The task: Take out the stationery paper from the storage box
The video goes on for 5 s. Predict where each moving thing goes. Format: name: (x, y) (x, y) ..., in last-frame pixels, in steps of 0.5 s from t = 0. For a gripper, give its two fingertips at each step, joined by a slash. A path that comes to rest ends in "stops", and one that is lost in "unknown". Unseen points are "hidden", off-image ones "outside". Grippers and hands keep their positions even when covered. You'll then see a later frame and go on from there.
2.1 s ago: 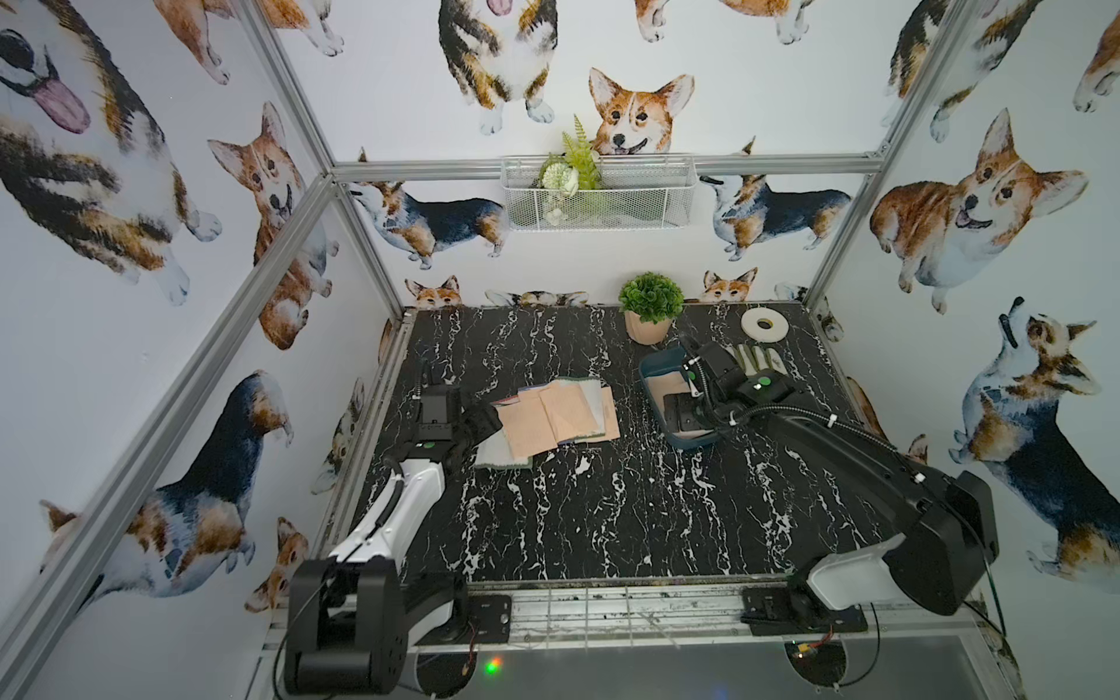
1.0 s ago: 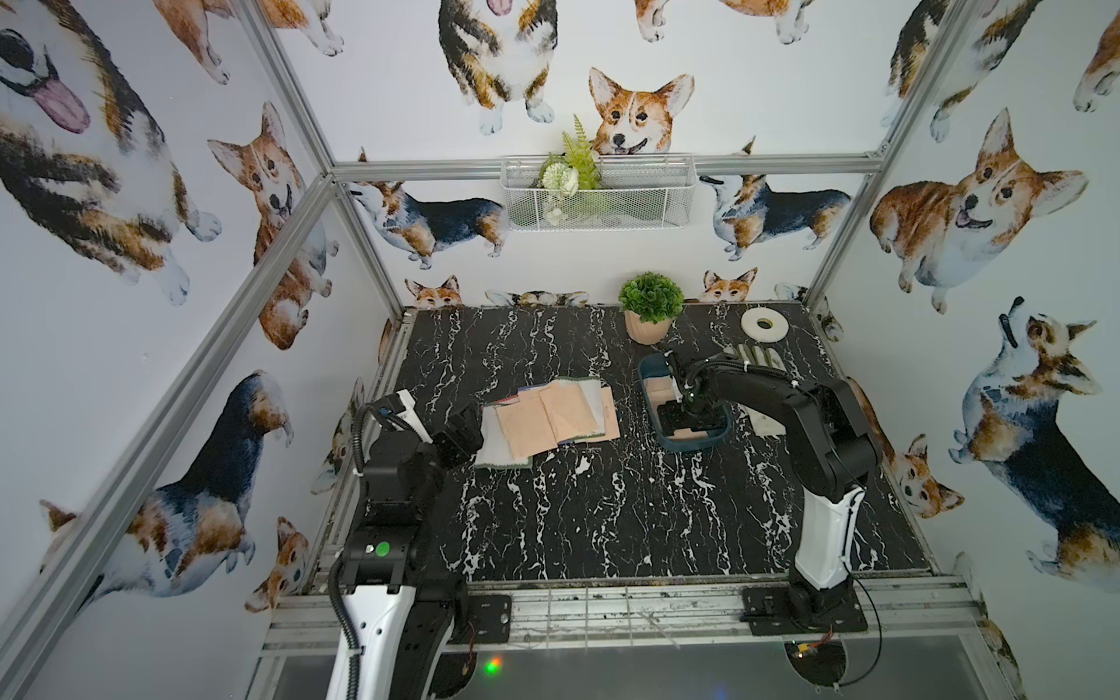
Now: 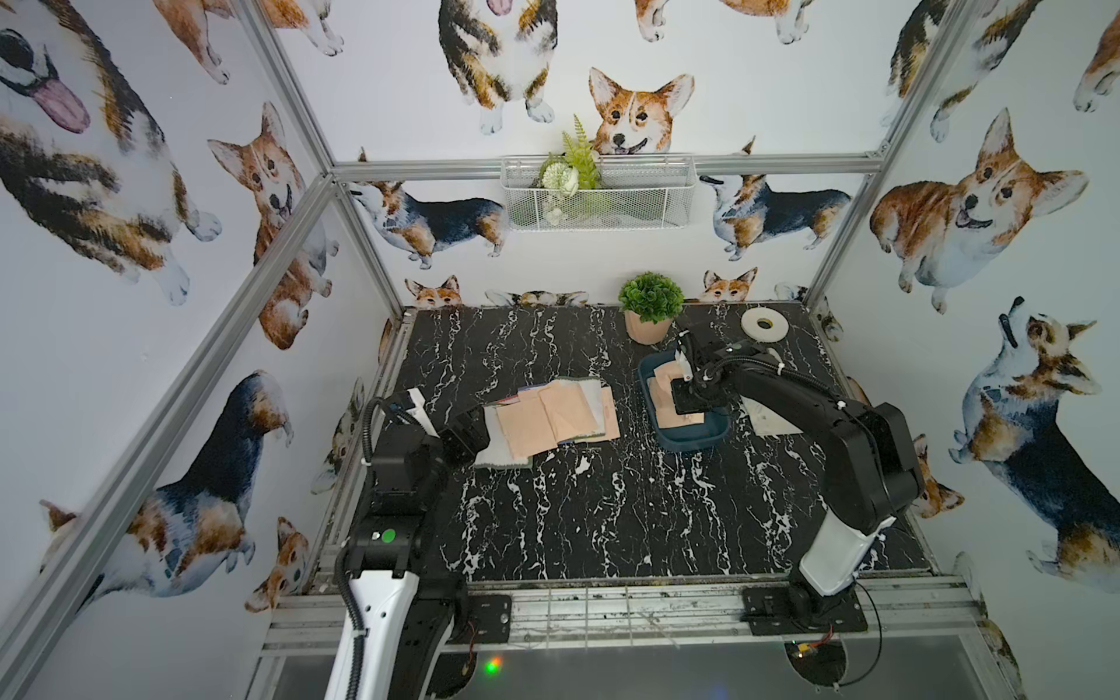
peach stationery paper: (674, 394) (669, 387) (650, 388) (623, 397) (626, 421) (630, 439) (632, 446) stops
robot's left gripper: (446, 427)/(481, 408) (510, 412)/(533, 397) (577, 415)/(606, 414) (596, 409)/(624, 411) (605, 409)/(615, 409) (604, 409)/(608, 409) (572, 410)/(587, 410) (561, 412)/(574, 411) (558, 414)/(571, 412) stops
robot's right gripper: (684, 405)/(685, 405) (673, 395)/(674, 395) (642, 409)/(643, 409) (627, 423)/(627, 422) (622, 429)/(624, 428) (621, 437)/(637, 432) (640, 448)/(641, 448) (633, 465)/(633, 464) (623, 463)/(634, 458) (653, 396)/(687, 390) (667, 404)/(703, 402)

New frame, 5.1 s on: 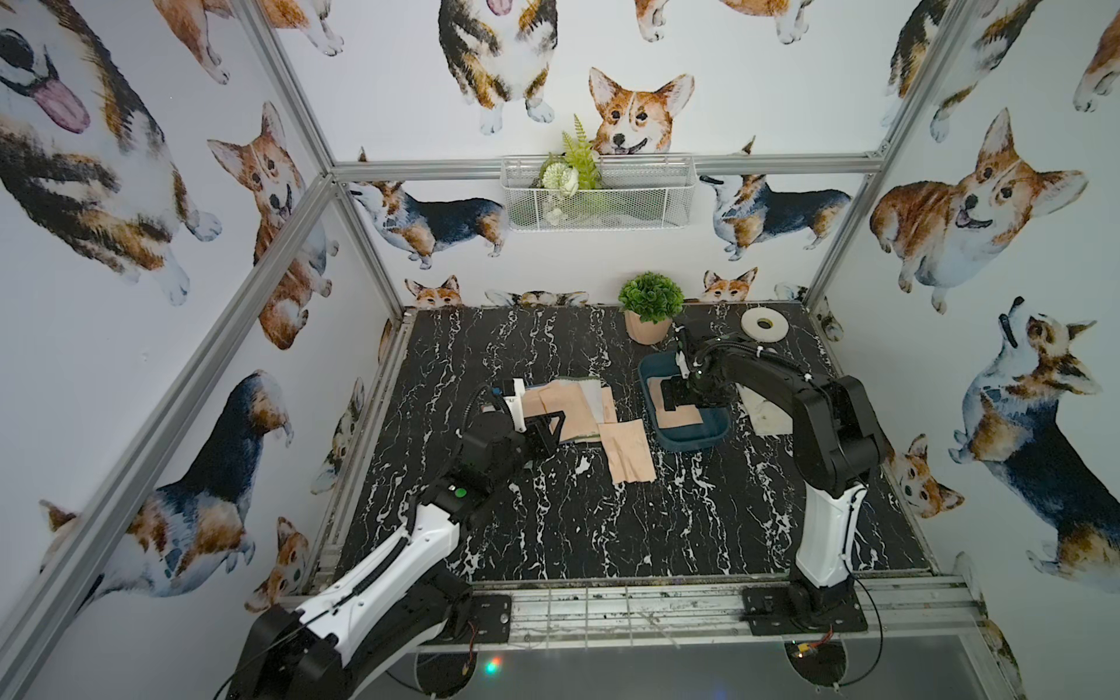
peach stationery paper: (675, 402) (674, 399) (673, 381) (672, 362) (635, 401) (615, 402) (613, 399) (616, 395) (626, 402) (637, 408) (640, 408)
robot's left gripper: (550, 416)/(563, 413) (551, 419)/(563, 417) (552, 419)/(564, 416) (570, 413)/(584, 410) (588, 396)/(594, 392) (592, 395)/(595, 392) (595, 394)/(595, 394) (594, 386)/(594, 386) (615, 390)/(615, 390) stops
robot's right gripper: (666, 407)/(702, 405) (671, 414)/(698, 412) (684, 403)/(687, 403) (681, 375)/(685, 375) (638, 420)/(641, 420) (616, 423)/(619, 422) (620, 423)/(626, 423) (624, 425)/(657, 417) (656, 402)/(664, 403) (641, 399)/(637, 400) (641, 409)/(641, 410)

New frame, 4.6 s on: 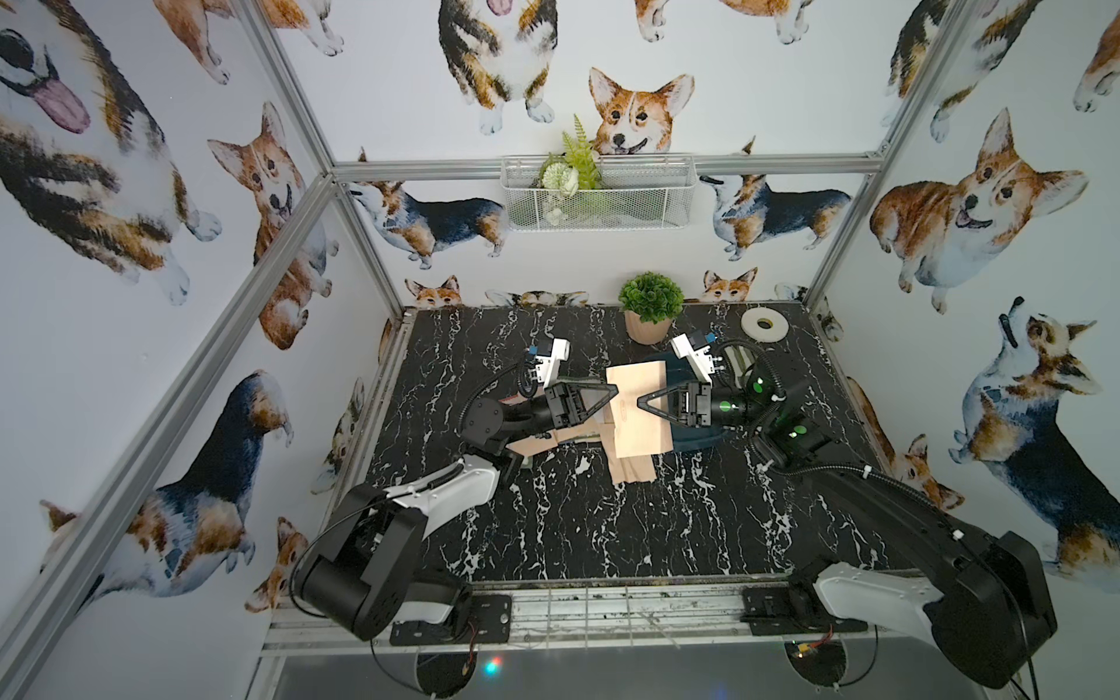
peach stationery paper: (639, 409) (640, 408) (626, 398) (609, 387) (596, 394) (583, 402) (571, 409) stops
robot's left gripper: (615, 390)/(615, 390) (615, 389)/(615, 389) (606, 391)/(608, 392) (500, 396)/(536, 407) (460, 415)/(507, 419) (445, 416)/(498, 414) (444, 401)/(499, 402) (469, 423)/(515, 428) (439, 426)/(484, 420) (445, 409)/(487, 405) (445, 408)/(488, 403)
robot's right gripper: (641, 403)/(639, 403) (640, 411)/(641, 411) (644, 411)/(644, 411) (609, 390)/(609, 390) (571, 394)/(585, 400) (571, 378)/(599, 382) (693, 371)/(742, 366) (766, 406)/(819, 414) (755, 410)/(801, 416) (758, 399)/(802, 407) (757, 400)/(800, 407)

